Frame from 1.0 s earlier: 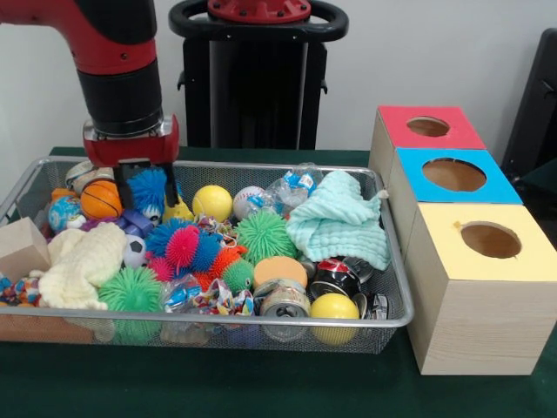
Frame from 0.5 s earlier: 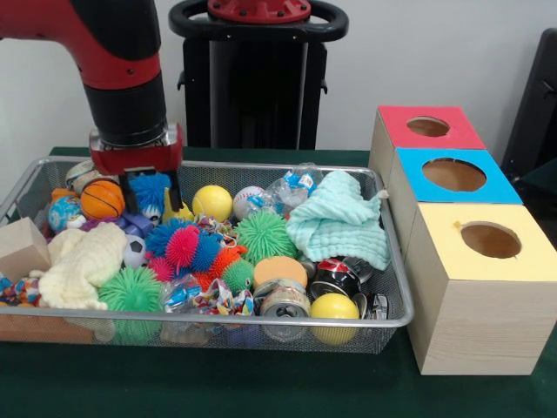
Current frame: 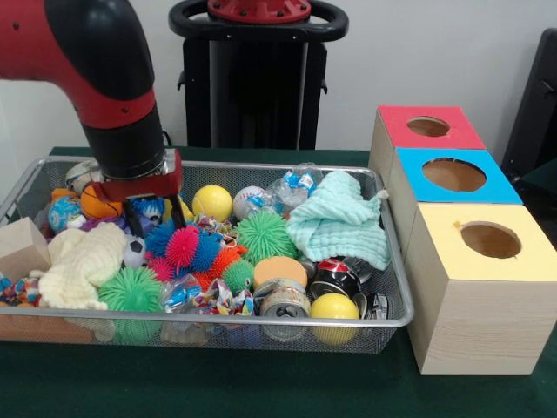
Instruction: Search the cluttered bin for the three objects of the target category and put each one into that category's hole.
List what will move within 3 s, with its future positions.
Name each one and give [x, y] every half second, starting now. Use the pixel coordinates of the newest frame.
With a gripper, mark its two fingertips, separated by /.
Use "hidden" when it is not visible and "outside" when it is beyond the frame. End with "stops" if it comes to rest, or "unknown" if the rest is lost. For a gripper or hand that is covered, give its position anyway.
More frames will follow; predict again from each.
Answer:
cream knitted cloth: [81, 268] [78, 266] [76, 265] [77, 266] [78, 267] [78, 271] [80, 280]
gripper: [172, 231]/[141, 236] [158, 233]/[127, 240] [136, 230]/[103, 236] [120, 215]/[86, 221] [105, 226]/[70, 232] [114, 270]/[81, 276] [124, 301]/[91, 306]

